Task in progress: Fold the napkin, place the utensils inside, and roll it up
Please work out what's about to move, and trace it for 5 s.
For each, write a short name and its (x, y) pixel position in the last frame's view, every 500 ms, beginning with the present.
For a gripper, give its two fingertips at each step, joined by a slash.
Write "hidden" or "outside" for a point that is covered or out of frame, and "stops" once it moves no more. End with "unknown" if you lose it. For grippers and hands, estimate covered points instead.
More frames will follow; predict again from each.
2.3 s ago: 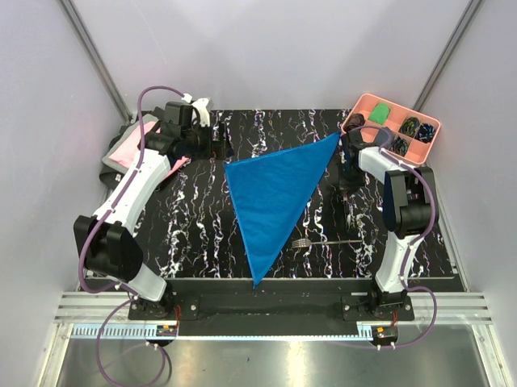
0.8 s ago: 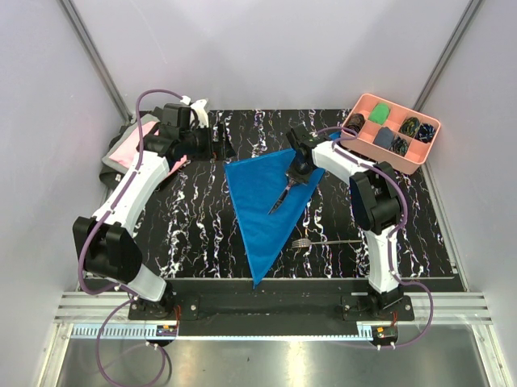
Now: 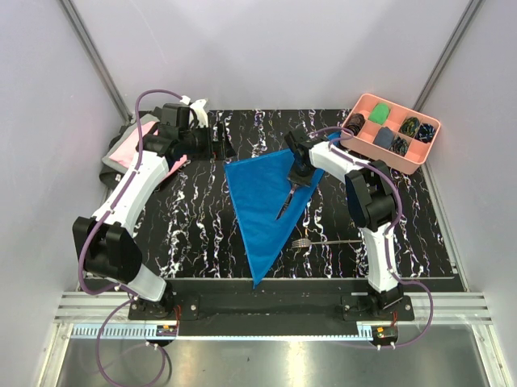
silver fork: (326, 243) (326, 243) (326, 243) (326, 243) (326, 243) (327, 242) (330, 238) (335, 235) (341, 232) (340, 233) (322, 233)
robot's right gripper: (295, 189)/(295, 189) (289, 184)/(300, 188) (298, 209)/(314, 212) (307, 230)/(325, 229) (297, 243)/(315, 237) (299, 245)/(317, 237) (300, 237)/(317, 230) (310, 217)/(331, 211) (315, 227)/(336, 221) (320, 226)/(329, 224) (320, 219)/(320, 219)

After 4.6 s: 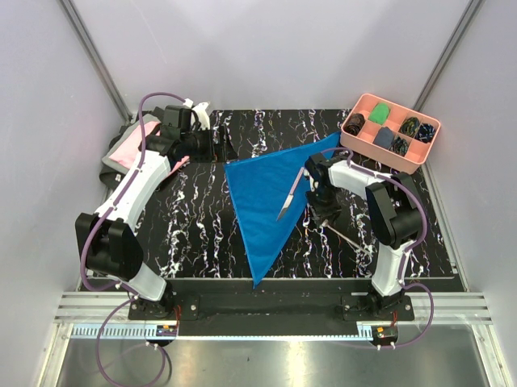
silver fork: (339, 234) (320, 233) (299, 194) (294, 192) (295, 197) stops
robot's left gripper: (214, 158)/(236, 156) (215, 157)/(237, 156) (237, 170)/(258, 173) (234, 170)/(255, 174) (234, 171)/(255, 174) (234, 171)/(255, 174) (234, 171)/(255, 174) (233, 171)/(254, 174) (233, 175)/(255, 178) stops
robot's right gripper: (320, 226)/(328, 224) (320, 218)/(320, 218) (305, 175)/(305, 175) (302, 183)/(302, 183) (304, 185)/(304, 185) (301, 183)/(305, 184) (295, 178)/(310, 180) (324, 176)/(332, 179) (316, 185)/(323, 188) (316, 181)/(322, 185) (315, 183)/(318, 185)

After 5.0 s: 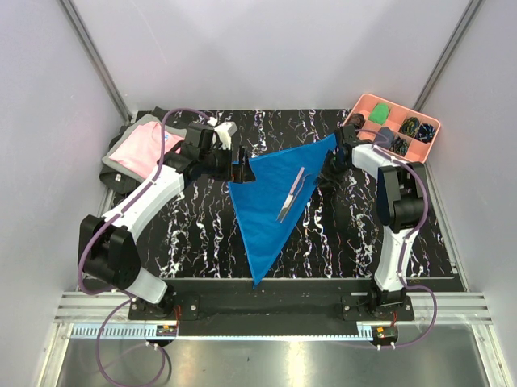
blue napkin: (274, 197) (274, 197) (274, 197) (274, 197) (274, 197) (274, 197) (274, 195) (275, 193) (275, 190) (277, 186) (277, 184)
robot's left gripper: (233, 175)/(254, 178) (226, 172)/(248, 174) (200, 162)/(222, 160) (200, 162)/(222, 159) (200, 162)/(223, 159) (202, 162)/(225, 159) (204, 163)/(225, 159) (204, 160)/(225, 156) (204, 160)/(226, 156) (206, 160)/(227, 157) (208, 162)/(229, 158)
robot's right gripper: (315, 183)/(318, 185) (291, 200)/(299, 201) (252, 275)/(263, 261) (251, 296)/(259, 277) (250, 294)/(257, 276) (255, 283)/(257, 277) (259, 274)/(259, 274) (261, 252)/(261, 252) (279, 222)/(279, 222) (294, 200)/(294, 200) (305, 178)/(305, 178)

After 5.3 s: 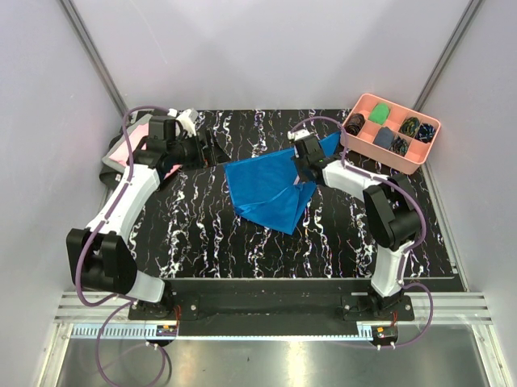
silver fork: hidden hidden hidden hidden hidden hidden hidden (295, 197) (295, 197) (292, 200) (284, 210)
robot's right gripper: (306, 174)/(306, 174) (292, 184)/(307, 181) (292, 188)/(305, 186) (298, 186)/(298, 186) (304, 173)/(304, 173) (305, 172)/(305, 172) (302, 170)/(320, 170) (316, 180)/(324, 182) (313, 183)/(317, 184) (312, 185)/(312, 185) (299, 209)/(299, 209)

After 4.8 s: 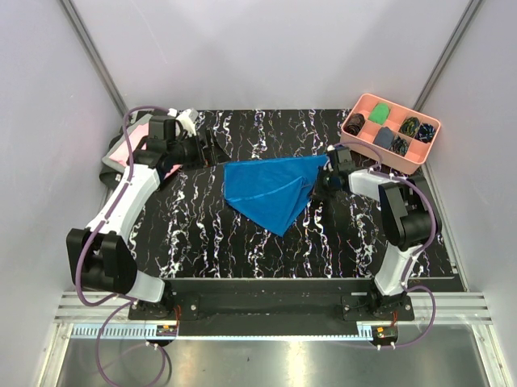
blue napkin: (274, 188) (269, 197) (269, 198) (269, 198) (269, 198) (269, 198) (268, 198) (263, 199) (258, 202) (254, 204) (250, 206)
silver fork: (289, 205) (276, 218) (276, 218) (276, 218) (276, 218) (276, 218) (276, 218) (276, 218) hidden hidden hidden
robot's right gripper: (308, 197)/(308, 197) (300, 210)/(311, 214) (344, 185)/(353, 191) (349, 184)/(357, 190) (349, 178)/(356, 183) (351, 180)/(354, 182) (348, 175)/(348, 175) (299, 167)/(299, 167) (263, 188)/(263, 188) (250, 214)/(250, 214) (245, 231)/(245, 231)

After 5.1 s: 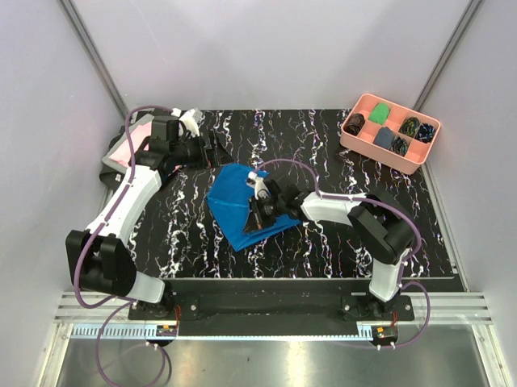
blue napkin: (250, 206) (250, 206) (250, 206) (252, 206) (256, 206) (259, 206) (259, 206) (260, 206) (260, 206) (258, 206) (252, 207)
robot's left gripper: (212, 163)/(233, 160) (214, 164)/(234, 160) (215, 173)/(235, 168) (210, 215)/(231, 207) (221, 211)/(241, 203) (236, 208)/(255, 203) (224, 218)/(242, 215) (232, 234)/(243, 233) (239, 239)/(241, 238) (240, 218)/(240, 218) (223, 219)/(223, 219)
robot's right gripper: (244, 231)/(244, 231) (236, 243)/(244, 239) (253, 200)/(268, 195) (279, 203)/(294, 204) (276, 210)/(287, 213) (284, 220)/(297, 224) (289, 212)/(304, 216) stops

